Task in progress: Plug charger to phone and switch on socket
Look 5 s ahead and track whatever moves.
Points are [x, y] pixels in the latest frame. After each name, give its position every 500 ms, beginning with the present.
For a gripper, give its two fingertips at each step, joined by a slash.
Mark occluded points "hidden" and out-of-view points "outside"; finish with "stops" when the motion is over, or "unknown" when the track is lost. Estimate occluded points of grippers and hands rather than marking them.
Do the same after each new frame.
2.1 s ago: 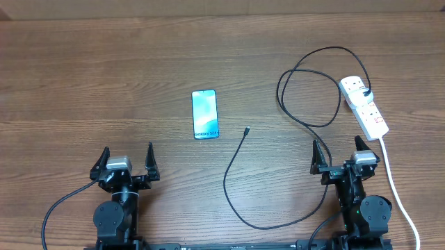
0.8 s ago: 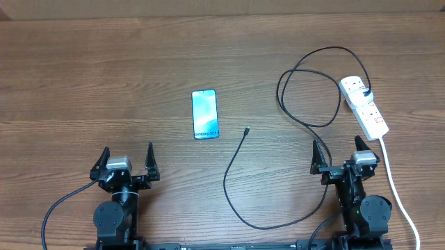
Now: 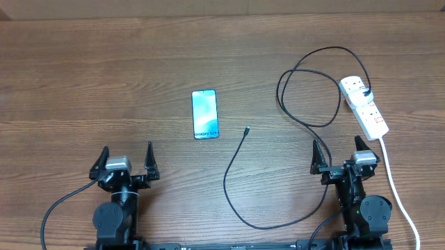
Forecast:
robot's left gripper: [110, 148]/[148, 145] [142, 137]/[163, 155] [94, 125]/[133, 142] [146, 103]/[184, 96] [192, 97]/[227, 97] [193, 113]/[224, 109] [191, 113]/[221, 109] [191, 110]/[221, 109] [191, 113]/[220, 111] [189, 114]/[219, 112] [192, 115]/[217, 113]

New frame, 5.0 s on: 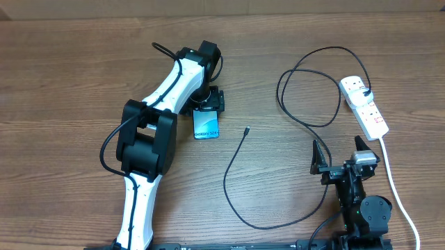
blue-screen smartphone: [205, 114] [205, 114] [204, 115] [204, 115] [204, 115] [204, 115] [204, 115] [204, 115] [204, 115] [210, 115] [222, 110]
robot's left gripper: [191, 115]/[217, 113] [191, 116]/[217, 114] [190, 119]/[217, 116] [189, 120]/[217, 116] [189, 120]/[219, 118] [189, 120]/[219, 118] [191, 120]/[220, 117] [193, 119]/[218, 117] [194, 119]/[216, 117] [200, 121]/[220, 118] [214, 115]/[234, 108]

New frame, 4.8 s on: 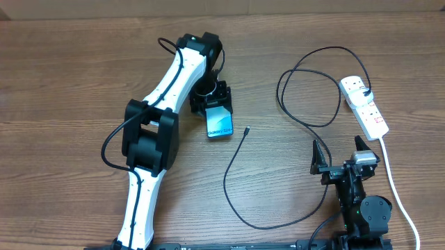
blue-screen smartphone: [218, 112] [229, 104] [237, 86] [233, 78] [228, 72] stops
robot's left gripper: [210, 116]/[230, 112] [223, 109]/[239, 96] [238, 91]/[244, 71] [236, 83]/[238, 62] [227, 80]/[228, 59] [227, 81]/[228, 59] [226, 81]/[228, 59] stops
robot's right gripper: [316, 141]/[355, 136] [316, 141]/[355, 136] [316, 141]/[355, 136] [316, 141]/[355, 136] [316, 141]/[355, 136] [280, 173]/[307, 142] [297, 155]/[327, 140] [287, 145]/[313, 129] [306, 141]/[335, 148] [297, 120]/[323, 133] [291, 123]/[316, 135]

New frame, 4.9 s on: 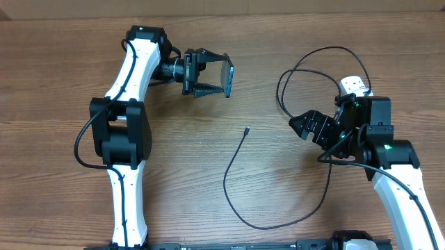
robot's right gripper: [291, 123]/[316, 135] [286, 126]/[312, 137] [276, 128]/[305, 133] [255, 106]/[291, 106] [224, 86]/[261, 86] [209, 80]/[246, 82] [213, 77]/[245, 80] [217, 78]/[239, 79] [223, 77]/[241, 78] [222, 79]/[236, 80] [224, 79]/[234, 80]

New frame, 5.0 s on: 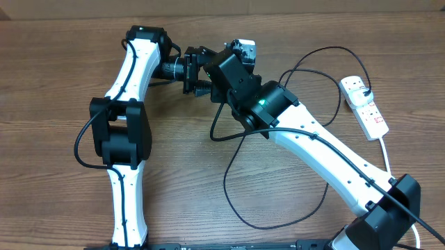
robot's left gripper: [226, 83]/[228, 60] [226, 83]/[228, 60] [226, 83]/[228, 60] [226, 87]/[228, 55] [226, 88]/[228, 53] [227, 84]/[228, 55] [227, 80]/[228, 59] [227, 75]/[228, 64] [227, 72]/[227, 67] stops
robot's right gripper: [224, 79]/[234, 80] [226, 80]/[233, 80] [228, 80]/[231, 80] [230, 81]/[230, 81] [237, 77]/[237, 77] [238, 76]/[238, 76] [234, 77]/[234, 77] [229, 78]/[229, 78] [228, 79]/[228, 79] [228, 77]/[228, 78] [225, 61]/[230, 89]

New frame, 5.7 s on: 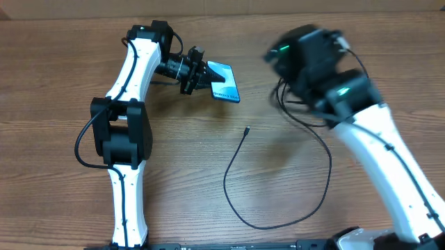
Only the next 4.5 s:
blue-screen smartphone: [223, 82] [191, 71] [165, 70] [161, 71] stops
robot's left gripper: [224, 82]/[224, 81] [193, 74]/[193, 74] [159, 69]/[159, 69] stops
robot's right gripper: [281, 54]/[308, 82] [300, 89]/[328, 115] [260, 116]/[286, 129] [246, 126]/[269, 134] [238, 138]/[257, 145] [241, 132]/[257, 138] [243, 134]/[257, 140] [243, 136]/[255, 142] [244, 137]/[252, 140] [244, 137]/[248, 139]

